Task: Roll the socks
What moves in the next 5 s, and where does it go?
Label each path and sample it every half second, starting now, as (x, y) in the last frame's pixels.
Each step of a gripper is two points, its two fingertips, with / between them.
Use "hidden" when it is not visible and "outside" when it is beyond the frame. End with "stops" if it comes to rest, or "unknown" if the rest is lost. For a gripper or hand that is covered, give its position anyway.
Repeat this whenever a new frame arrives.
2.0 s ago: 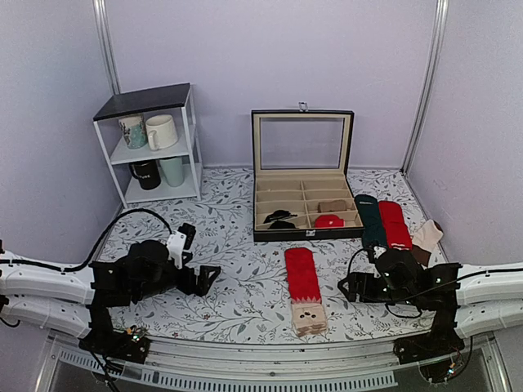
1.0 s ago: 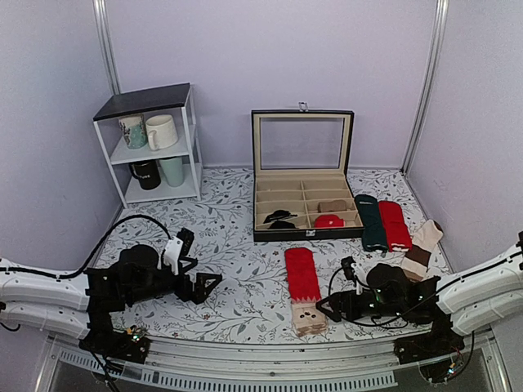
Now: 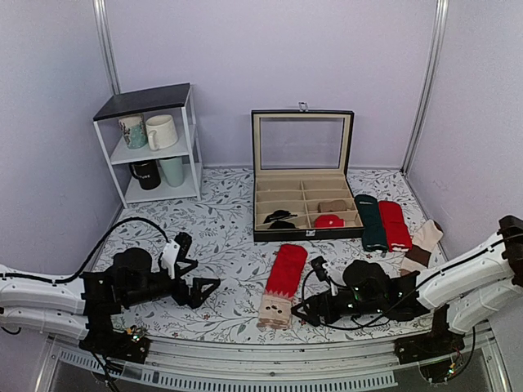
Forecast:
robot's left gripper: (197, 264)/(219, 282) (211, 269)/(229, 292) (213, 268)/(230, 290) (215, 271)/(232, 294) (219, 272)/(233, 298) (229, 284)/(238, 318) (232, 284)/(240, 317) (233, 287)/(242, 319) (235, 289)/(242, 323) (248, 295)/(249, 329) (261, 313)/(259, 341)
robot's right gripper: (292, 311)/(309, 303) (285, 336)/(293, 310) (270, 337)/(275, 312) (273, 338)/(277, 319) (275, 326)/(277, 322) (276, 330)/(280, 320) (282, 334)/(286, 315) (282, 339)/(286, 320) (283, 329)/(283, 326) (282, 328)/(282, 328) (279, 329)/(279, 329)

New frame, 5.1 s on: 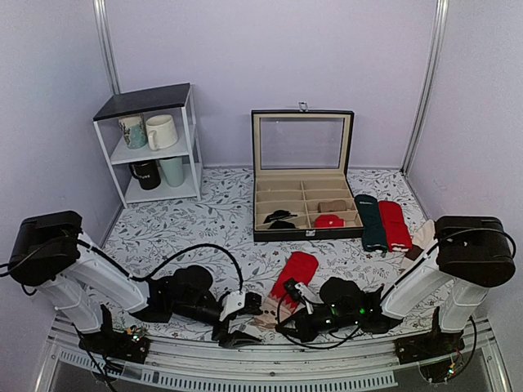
robot's left gripper: (261, 314)/(260, 342) (262, 316)/(262, 339) (264, 325)/(264, 325) (264, 332)/(264, 332) (269, 335)/(269, 335) (269, 336)/(269, 336) (270, 337)/(270, 337) (265, 326)/(267, 336) (264, 326)/(265, 341) (269, 320)/(271, 335) (271, 315)/(273, 332)
robot's right gripper: (279, 329)/(279, 329) (279, 330)/(279, 330) (281, 330)/(281, 330) (283, 330)/(287, 325) (296, 337)/(299, 319) (281, 341)/(282, 325) (282, 345)/(283, 333) (284, 338)/(284, 338) (286, 332)/(286, 332) (286, 328)/(286, 328) (286, 328)/(286, 328)

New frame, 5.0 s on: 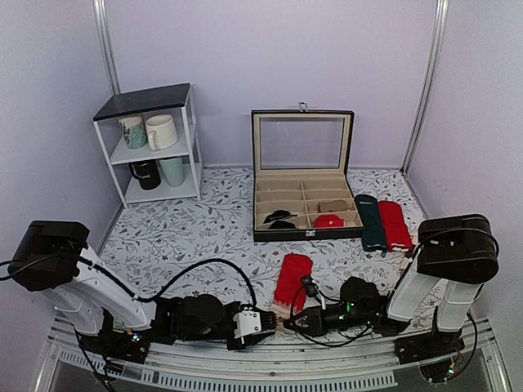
robot's left gripper: (271, 315)/(273, 332) (272, 320)/(274, 336) (272, 317)/(274, 337) (274, 318)/(276, 336) (277, 326)/(277, 326) (274, 337)/(274, 337) (279, 339)/(279, 340) (280, 340)/(280, 340) (280, 340)/(280, 340) (279, 340)/(279, 342) (259, 331)/(260, 347)
robot's right gripper: (286, 328)/(286, 328) (286, 328)/(286, 328) (286, 328)/(287, 328) (287, 329)/(287, 329) (287, 329)/(287, 329) (296, 333)/(301, 328) (299, 355)/(303, 338) (293, 350)/(297, 332) (292, 350)/(295, 334) (289, 341)/(289, 339) (292, 339)/(292, 338)

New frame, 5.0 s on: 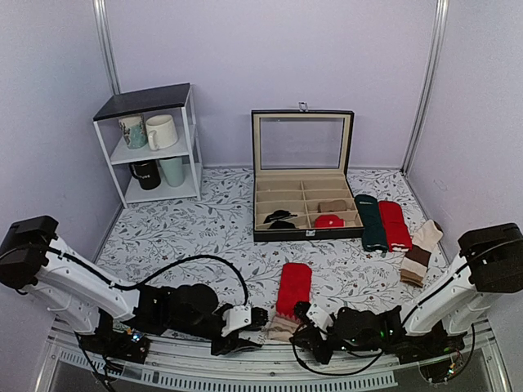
robot's left gripper: (259, 331)/(260, 347) (266, 329)/(265, 346) (275, 324)/(273, 341) (277, 332)/(277, 333) (275, 330)/(275, 331) (276, 331)/(276, 331) (277, 332)/(277, 332) (277, 331)/(278, 333) (263, 302)/(266, 323) (270, 314)/(268, 335) (277, 327)/(275, 337)
robot's right gripper: (292, 339)/(293, 338) (288, 339)/(289, 338) (289, 339)/(289, 339) (289, 340)/(290, 340) (307, 337)/(313, 328) (294, 339)/(300, 321) (288, 341)/(293, 324) (289, 333)/(290, 330) (290, 335)/(291, 333) (287, 339)/(288, 338) (290, 340)/(291, 339)

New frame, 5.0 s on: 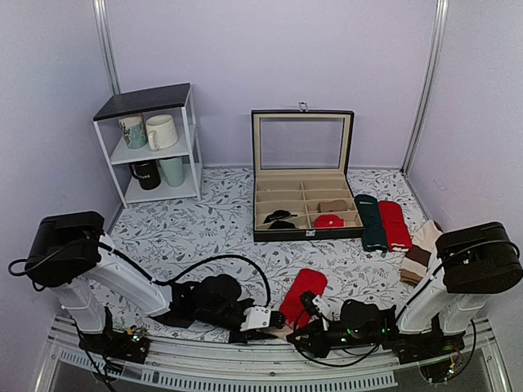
robot's left gripper: (277, 325)/(275, 337) (282, 331)/(282, 332) (287, 329)/(287, 330) (286, 329)/(286, 330) (286, 329)/(286, 330) (286, 329)/(286, 330) (283, 323)/(283, 329) (277, 297)/(277, 314) (281, 313)/(277, 331) (283, 320)/(280, 334) (284, 326)/(283, 328)
robot's right gripper: (290, 340)/(291, 339) (293, 341)/(298, 335) (301, 342)/(311, 326) (302, 339)/(313, 318) (301, 341)/(310, 320) (296, 343)/(303, 325) (297, 333)/(299, 329) (292, 333)/(294, 331) stops

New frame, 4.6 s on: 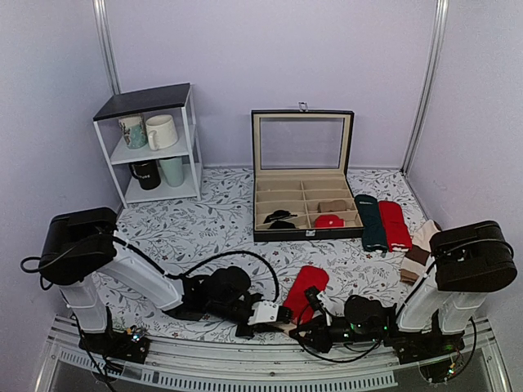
red and beige Santa socks: (302, 301) (301, 300) (300, 298) (299, 298) (298, 298) (297, 299) (294, 301) (290, 303) stops
robot's left gripper: (283, 323)/(282, 330) (284, 327)/(284, 328) (284, 328)/(284, 329) (282, 329)/(282, 330) (282, 330)/(282, 331) (272, 298)/(268, 337) (259, 283)/(263, 325) (276, 313)/(272, 340) (272, 323)/(269, 344) (272, 326)/(270, 338) (274, 334)/(273, 335)
robot's right gripper: (291, 336)/(293, 334) (291, 336)/(298, 329) (307, 333)/(315, 318) (295, 341)/(301, 323) (295, 333)/(297, 328) (293, 333)/(295, 331) (289, 338)/(291, 337) (287, 339)/(288, 338) stops

